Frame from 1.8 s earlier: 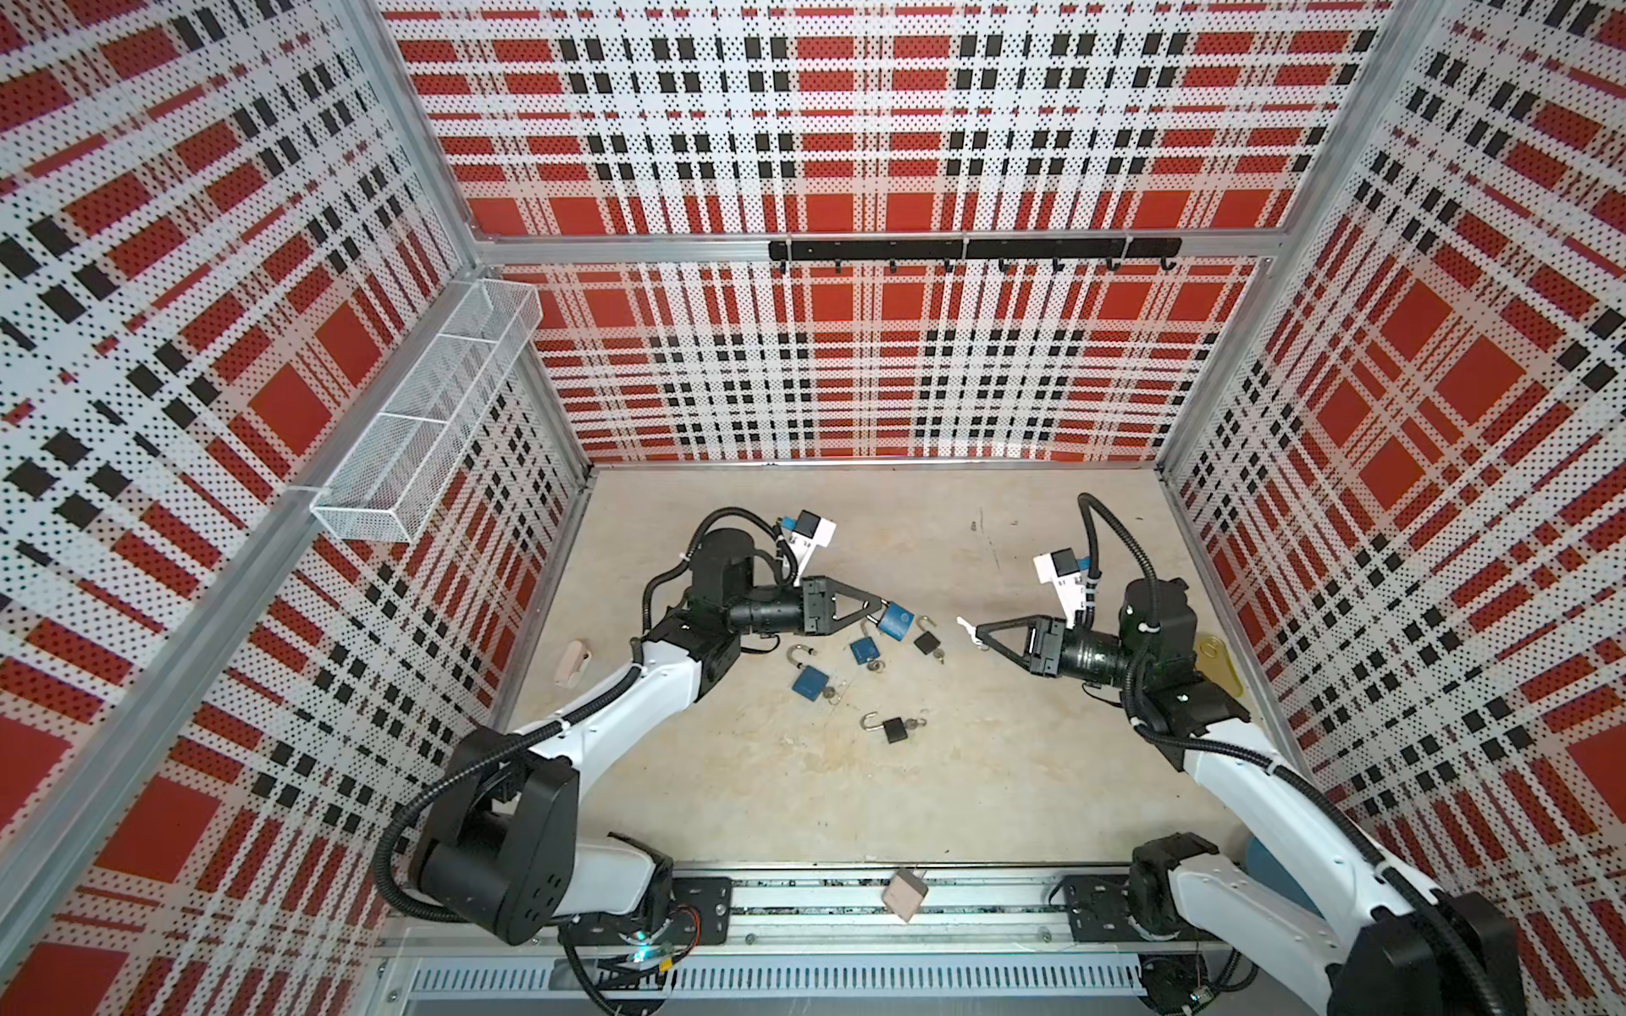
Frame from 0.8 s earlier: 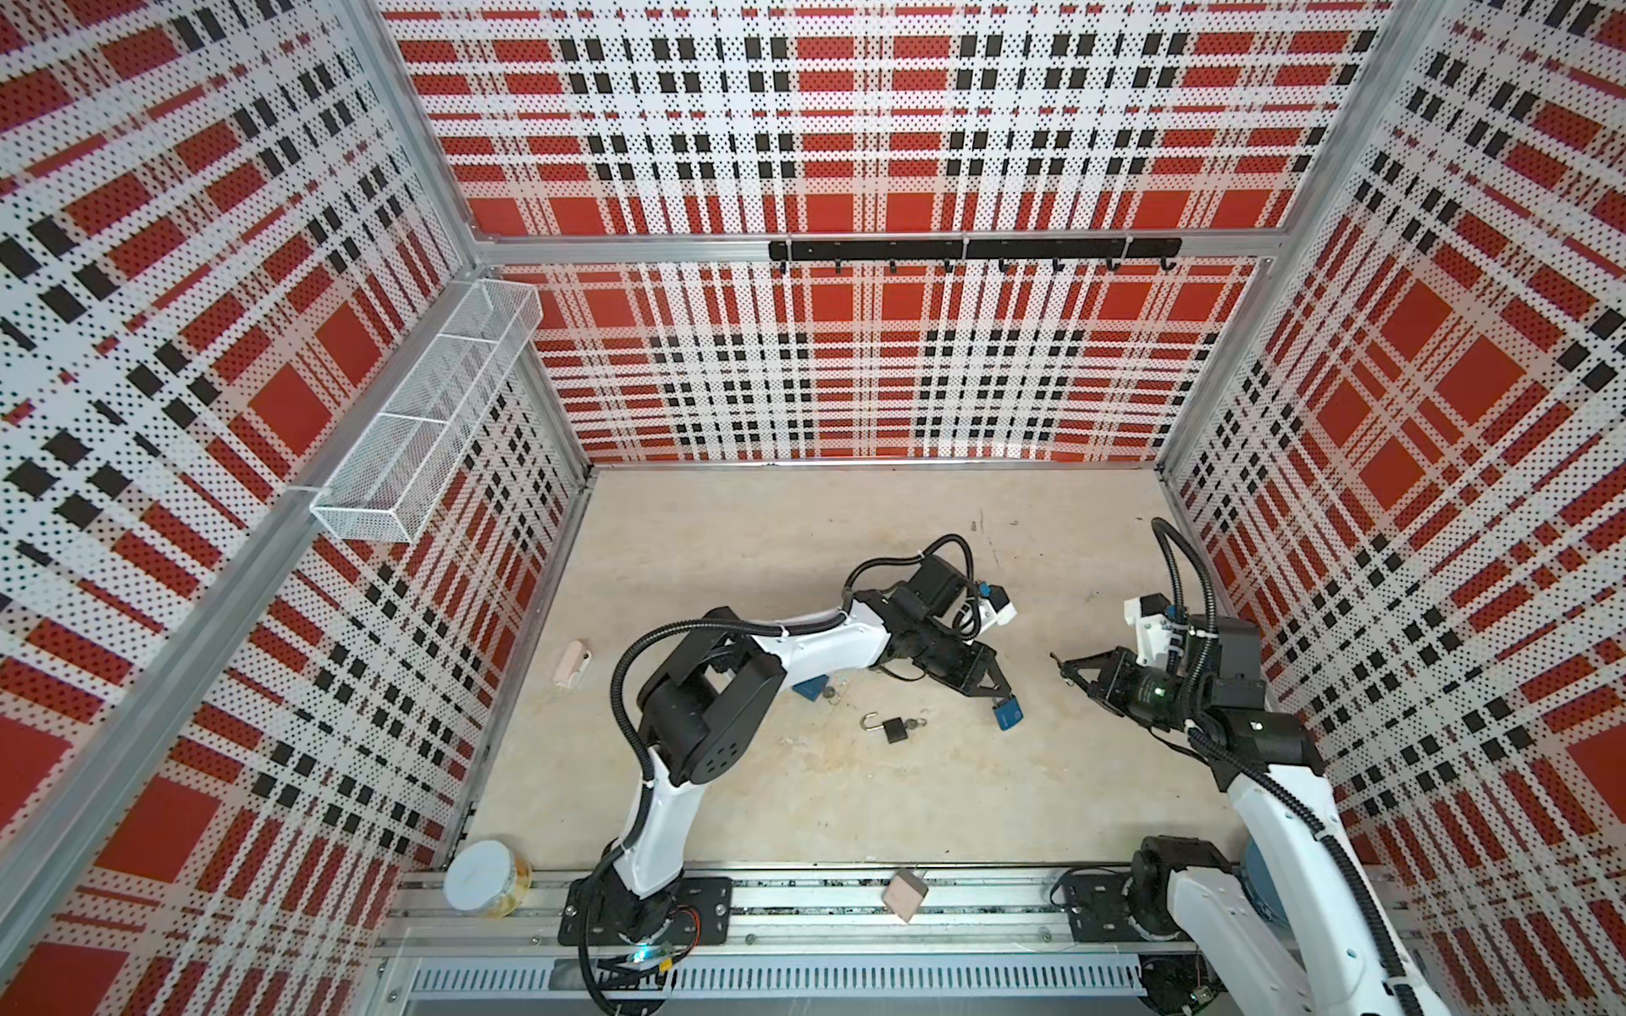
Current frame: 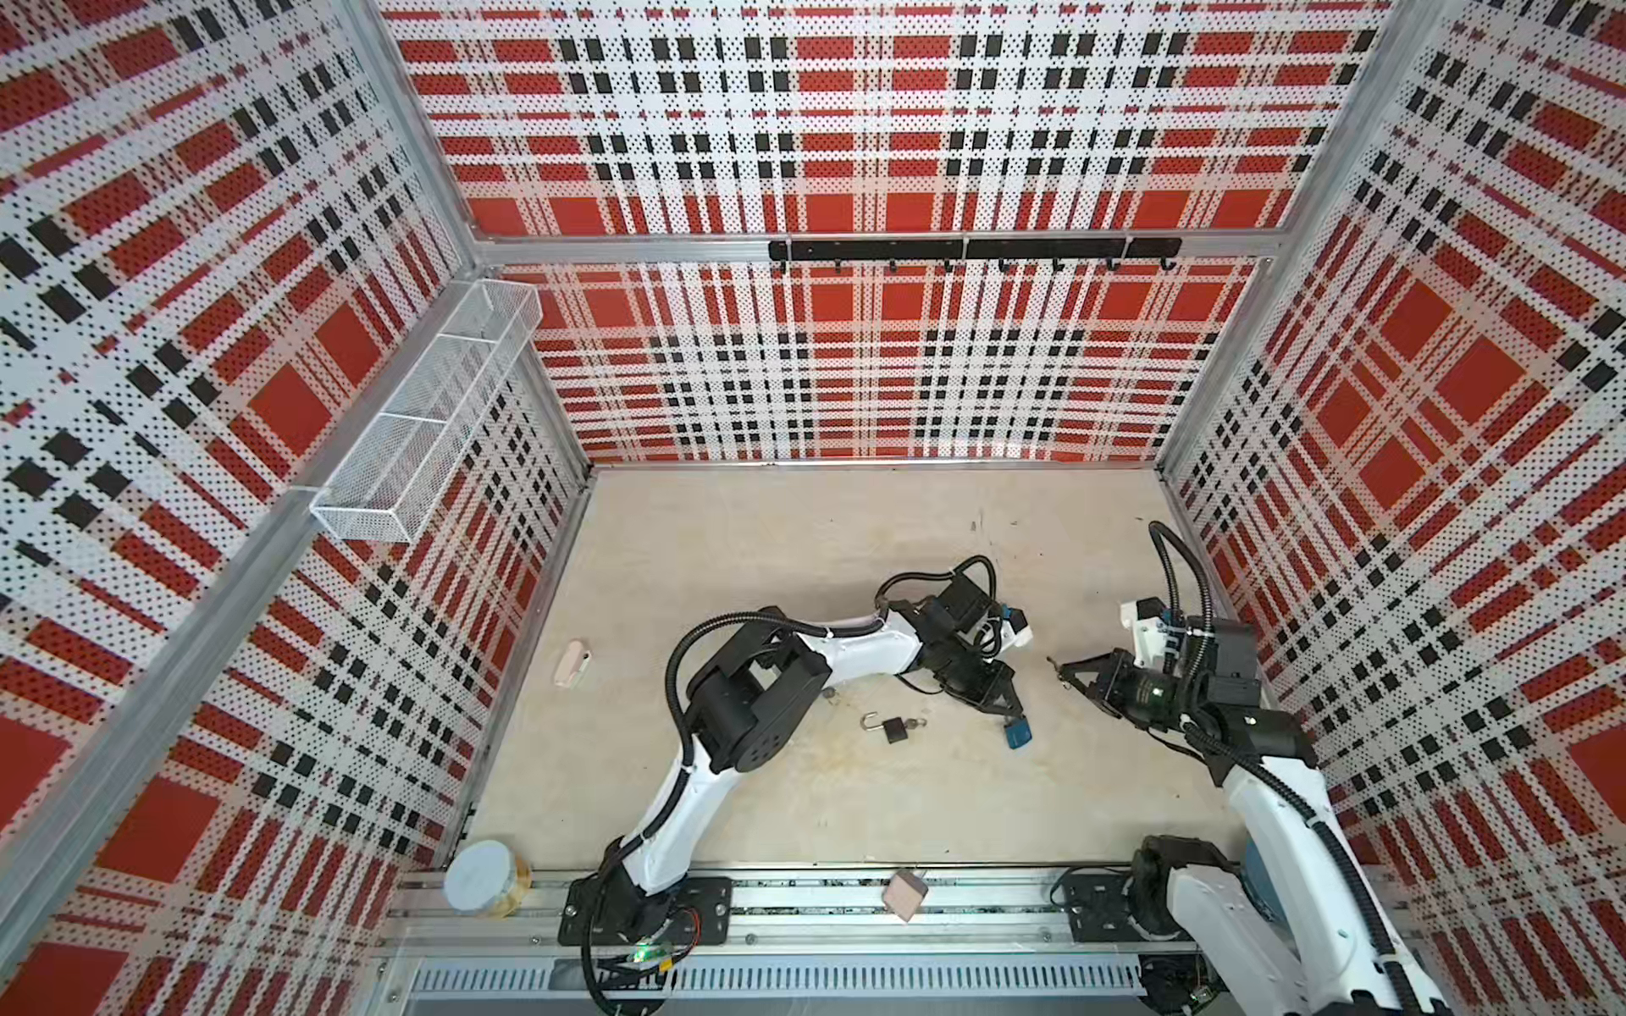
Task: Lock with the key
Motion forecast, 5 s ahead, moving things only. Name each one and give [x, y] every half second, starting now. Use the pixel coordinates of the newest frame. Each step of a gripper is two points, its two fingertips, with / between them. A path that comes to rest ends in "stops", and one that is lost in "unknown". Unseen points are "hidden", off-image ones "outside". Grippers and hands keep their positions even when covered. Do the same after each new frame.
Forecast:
small silver key: [1052, 663] [1054, 672] [1060, 683] [1060, 683] [1060, 683] [1060, 683] [1060, 686] [1057, 691] [1042, 705] [1034, 711] [1032, 714]
robot's left gripper: [1018, 713]/[1020, 714] [1010, 707]/[1025, 713] [994, 699]/[1016, 708] [997, 704]/[1021, 716] [997, 710]/[1021, 728] [997, 703]/[1021, 728] [1006, 706]/[1035, 736] [997, 701]/[1027, 725] [969, 650]/[1000, 666] stops
robot's right gripper: [1063, 670]/[1063, 670] [1065, 678]/[1065, 678] [1068, 689]/[1068, 689] [1067, 690]/[1067, 691] [1067, 690]/[1068, 691] [1069, 691]/[1070, 691] [1069, 690]/[1070, 690] [1067, 696]/[1067, 696] [1050, 710]/[1050, 710] [1041, 717]/[1041, 717] [1038, 719]/[1039, 719]

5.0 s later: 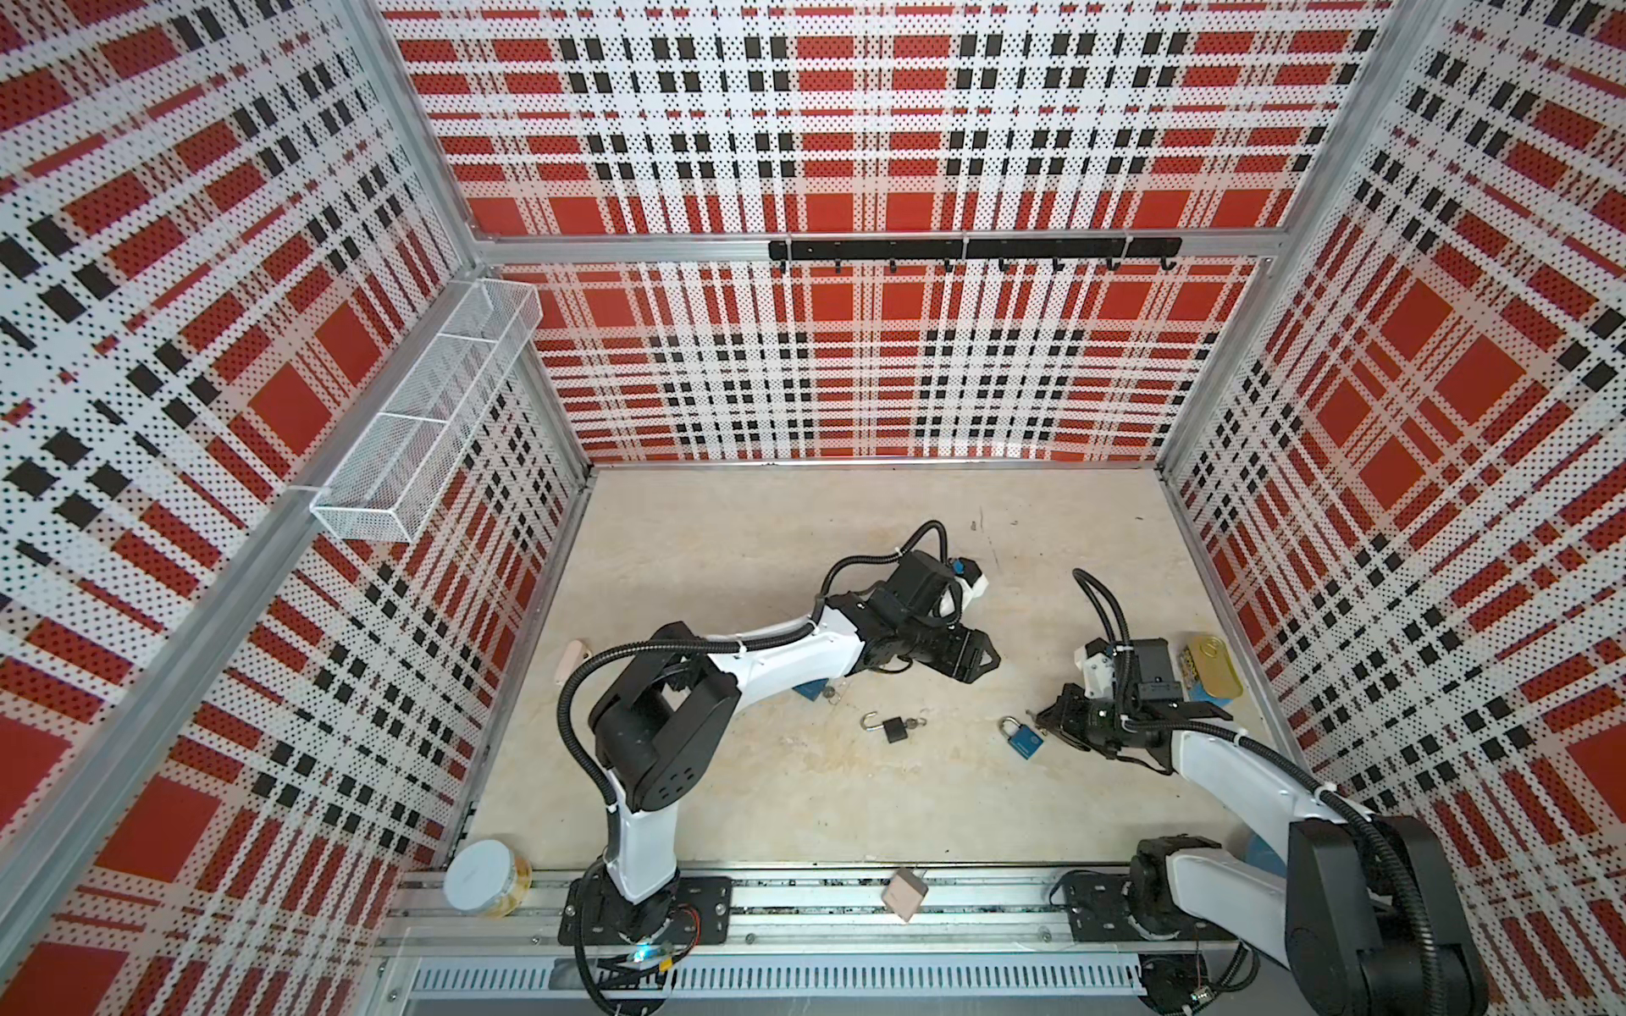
robot's left gripper: [965, 648]/[997, 662] [965, 648]/[996, 662] [901, 636]/[933, 644] [813, 626]/[847, 625] [776, 637]/[811, 632] stops
robot's right gripper: [1038, 719]/[1039, 720] [1038, 722]/[1046, 727] [1016, 689]/[1028, 691] [919, 693]/[936, 685] [878, 712]/[894, 702] [871, 725]/[887, 715] [874, 732]/[891, 721] [882, 739]/[900, 726] stops

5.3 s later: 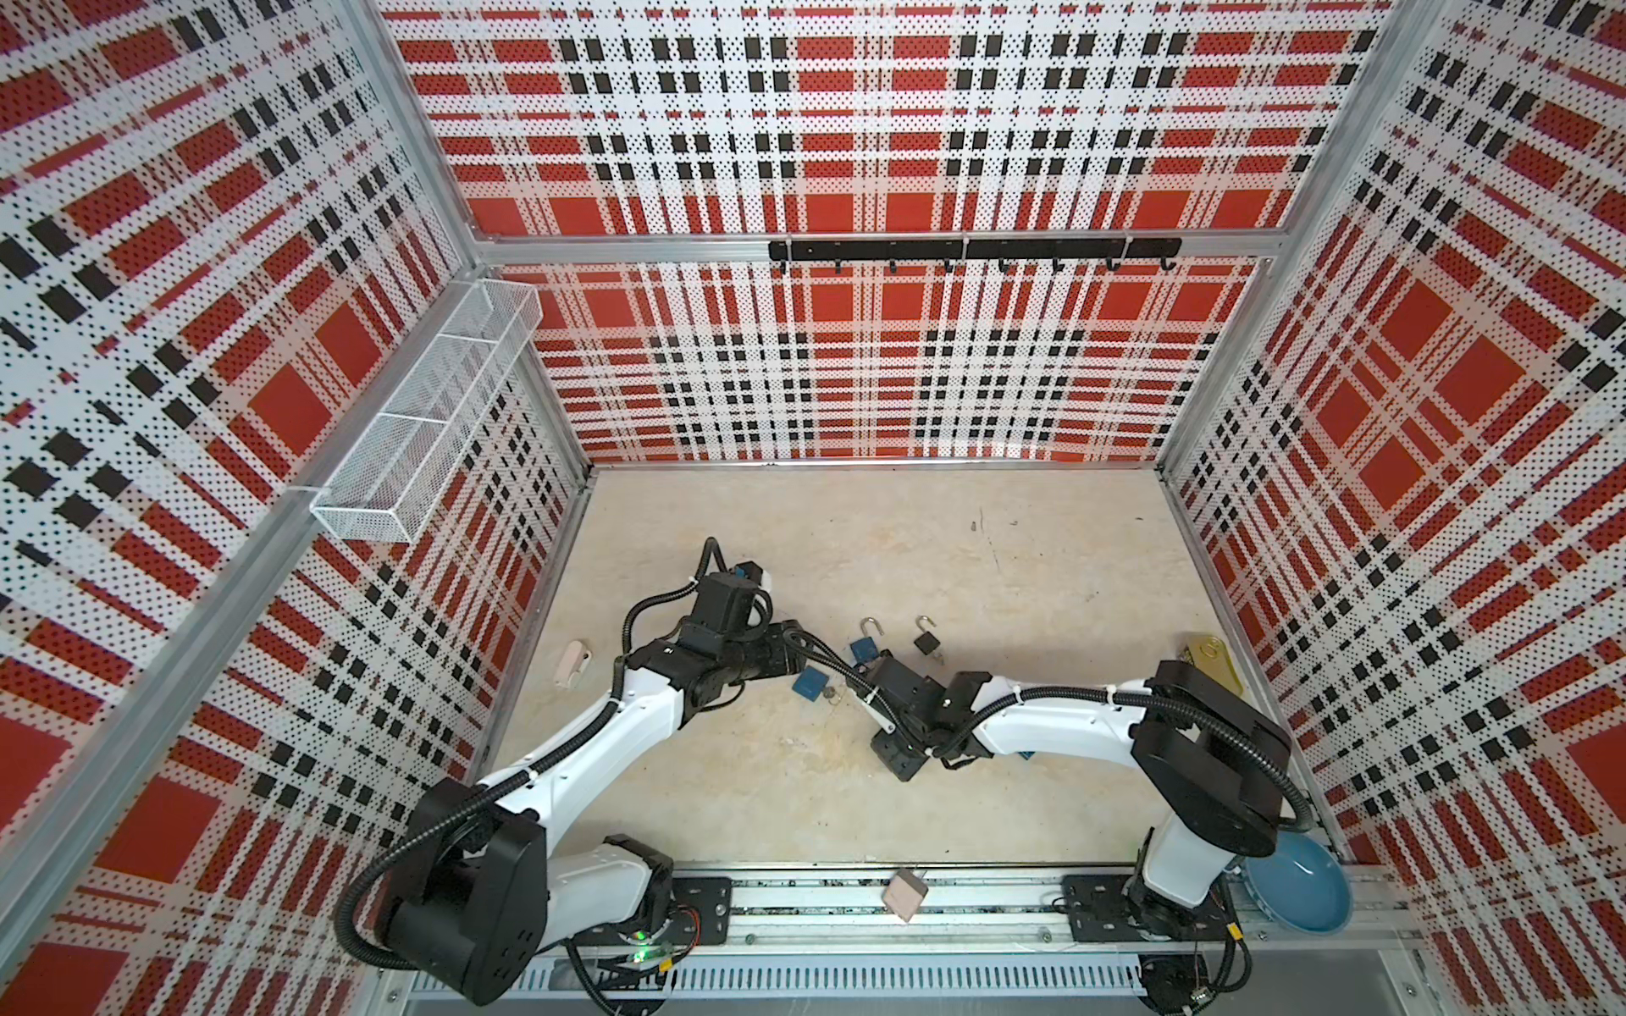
robot's left gripper: [776, 647]/[810, 642] [775, 647]/[810, 642] [781, 648]/[813, 644] [822, 659]/[848, 656] [865, 671]/[890, 665] [882, 671]/[902, 665] [896, 672]/[906, 669] [902, 670]/[905, 668] [907, 662]/[909, 662] [887, 618]/[888, 617] [892, 579]/[893, 578]
robot's right gripper: [886, 751]/[901, 735] [885, 749]/[898, 735] [890, 744]/[902, 729] [892, 722]/[904, 708] [893, 710]/[906, 697] [896, 706]/[909, 692] [896, 704]/[909, 690] [897, 704]/[910, 690] [897, 703]/[914, 686] [932, 645]/[953, 635] [916, 611]/[931, 598]

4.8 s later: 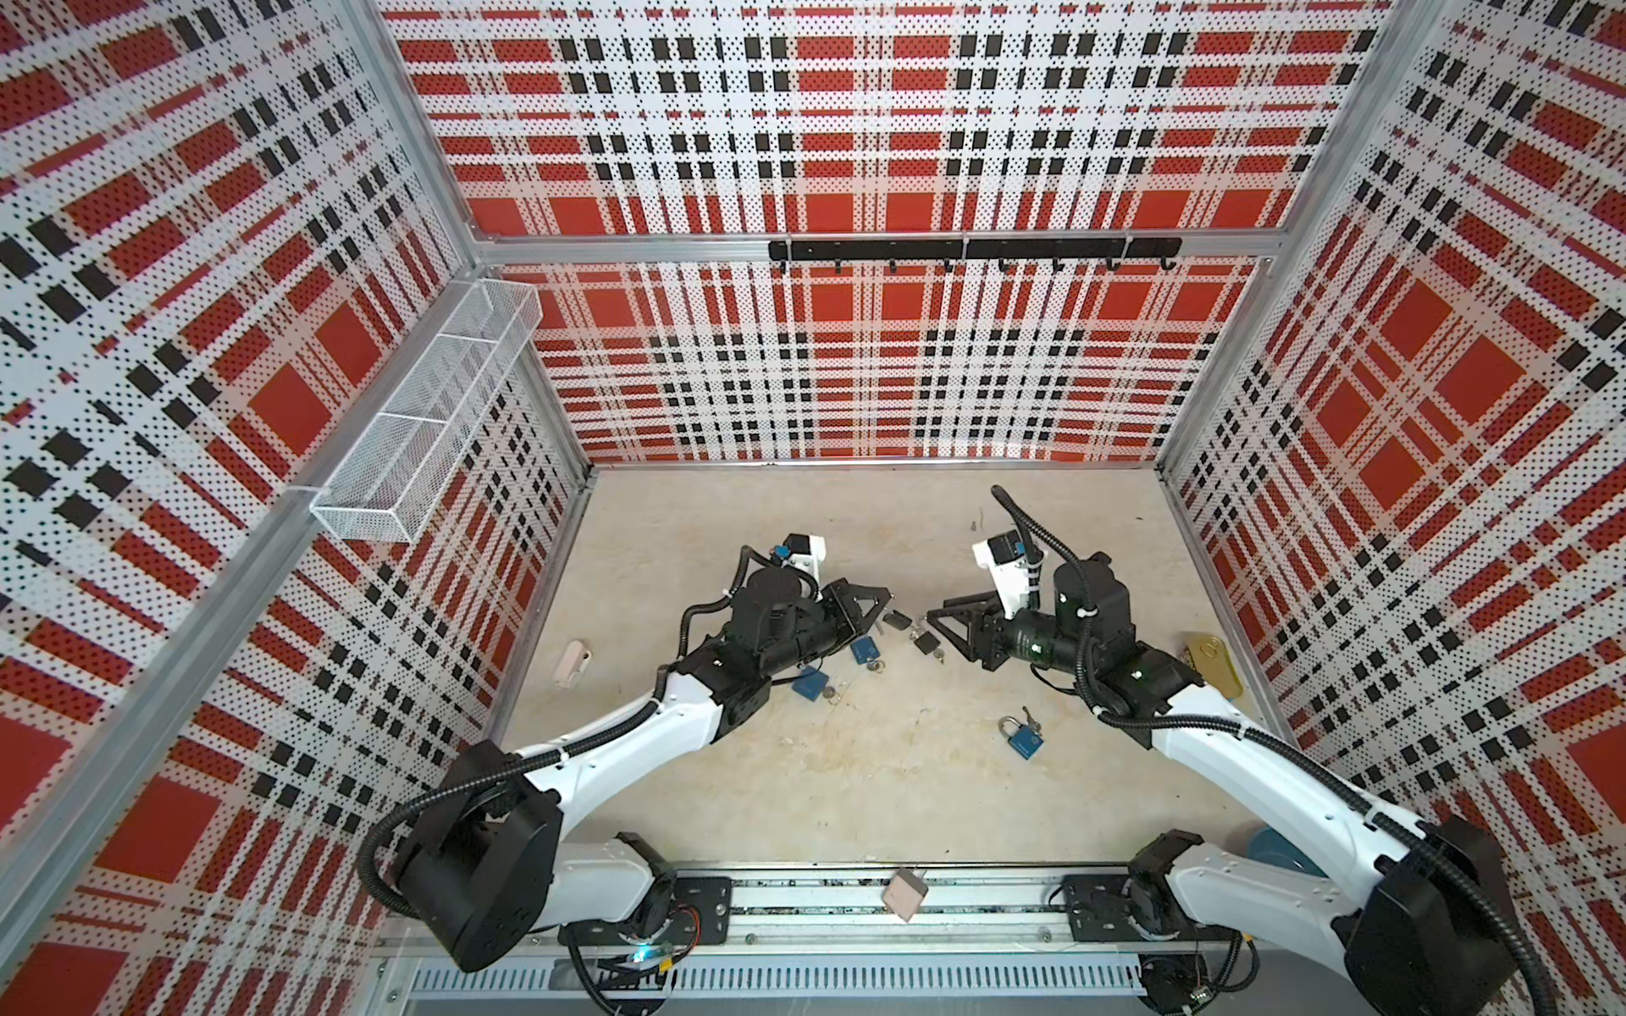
robot's left gripper: [886, 596]/[887, 595] [895, 577]/[896, 576] [898, 578]/[899, 576] [900, 572]/[901, 570] [898, 570]/[899, 569] [862, 570]/[877, 552] [883, 576]/[899, 573] [895, 603]/[903, 603] [883, 613]/[893, 612] stops
robot's right gripper: [929, 617]/[943, 608] [907, 611]/[918, 598] [904, 607]/[911, 597] [902, 602]/[906, 597] [902, 604]/[904, 600] [903, 611]/[906, 608] [905, 631]/[908, 628] stops

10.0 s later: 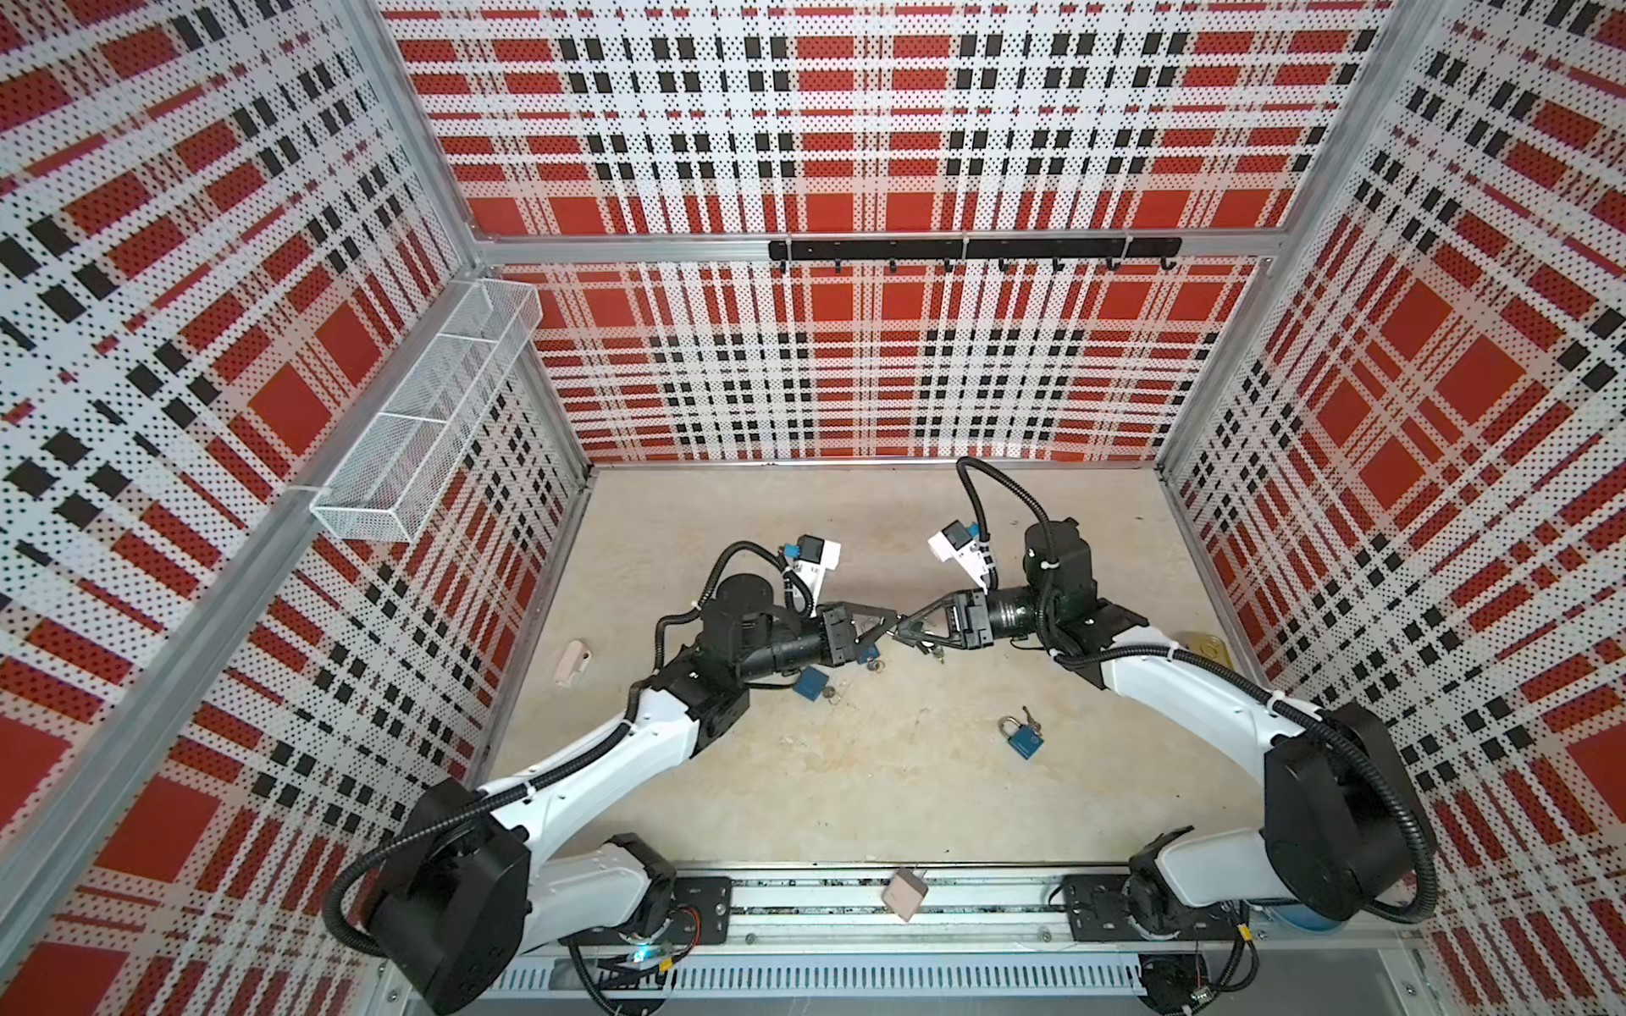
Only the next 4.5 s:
black padlock: [907, 632] [907, 647] [903, 648] [897, 634] [895, 628] [892, 623] [874, 611] [905, 676] [933, 718] [959, 755]
small silver key: [925, 645] [926, 660] [924, 660] [917, 644] [915, 641] [912, 638] [919, 651] [966, 662] [983, 689] [994, 720]
robot's left gripper: [895, 621]/[898, 621] [895, 624]/[896, 624] [885, 641]/[886, 640] [884, 619]/[885, 619] [881, 612]/[882, 611] [880, 610]/[881, 610] [865, 602]/[866, 601] [889, 653]/[890, 653] [953, 736]/[955, 736] [962, 747]/[963, 748]
robot's right gripper: [897, 630]/[897, 630] [898, 633]/[898, 632] [902, 614]/[904, 606] [913, 638]/[915, 634] [913, 635]/[914, 633] [911, 633]/[911, 633] [922, 647]/[922, 647] [971, 660]/[971, 659] [1019, 704]/[1019, 704] [1010, 730]/[1011, 730]

